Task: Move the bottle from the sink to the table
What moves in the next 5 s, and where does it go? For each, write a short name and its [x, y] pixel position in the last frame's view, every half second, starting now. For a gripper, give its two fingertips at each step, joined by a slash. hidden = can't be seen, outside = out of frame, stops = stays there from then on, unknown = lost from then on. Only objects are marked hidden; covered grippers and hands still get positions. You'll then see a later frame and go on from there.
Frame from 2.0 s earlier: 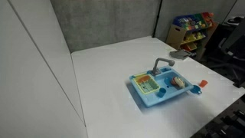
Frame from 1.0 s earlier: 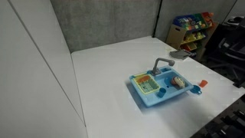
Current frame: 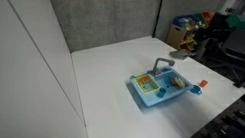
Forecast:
gripper: [210, 50]/[195, 49] [203, 53]/[189, 52] [199, 57]/[186, 57] [195, 62]/[182, 62] [195, 63]/[182, 63] [195, 66]/[183, 66] [191, 71]/[179, 71] [187, 73]/[176, 74] [185, 76]/[174, 77] [185, 78]/[174, 80] [183, 80]/[173, 82]

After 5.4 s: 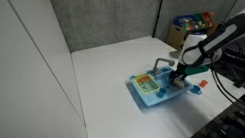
small cream bottle: [179, 82] [179, 82] [179, 81] [181, 76] [183, 71] [184, 65] [186, 64] [187, 64] [191, 71] [193, 74] [193, 75]
gripper: [182, 80]/[172, 82] [182, 81]/[172, 83] [180, 82]/[175, 83] [179, 79]/[175, 80] [180, 73]/[177, 74] [184, 69]/[180, 69] [186, 66]/[182, 66] [188, 68]/[184, 68] [192, 74]/[188, 74] [193, 77]/[189, 77] [193, 78]/[190, 78]

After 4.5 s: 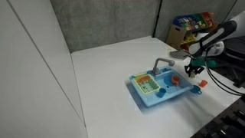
small cream bottle: [193, 74] [193, 74] [192, 76] [191, 78] [190, 79] stops
gripper: [193, 77]/[189, 77] [193, 78]/[190, 78] [192, 78]/[189, 78] [192, 81]/[188, 81] [194, 81]/[186, 81] [197, 78]/[186, 77] [200, 74]/[188, 73] [203, 71]/[190, 71] [205, 70]/[193, 72] [211, 68]/[197, 70] [211, 64]/[199, 66]

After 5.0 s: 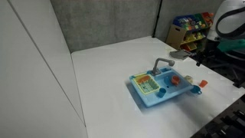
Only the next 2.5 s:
gripper: [211, 64]/[199, 66] [211, 62]/[199, 65] [211, 63]/[199, 66] [210, 59]/[198, 62] [213, 54]/[201, 57] [225, 50]/[213, 52]

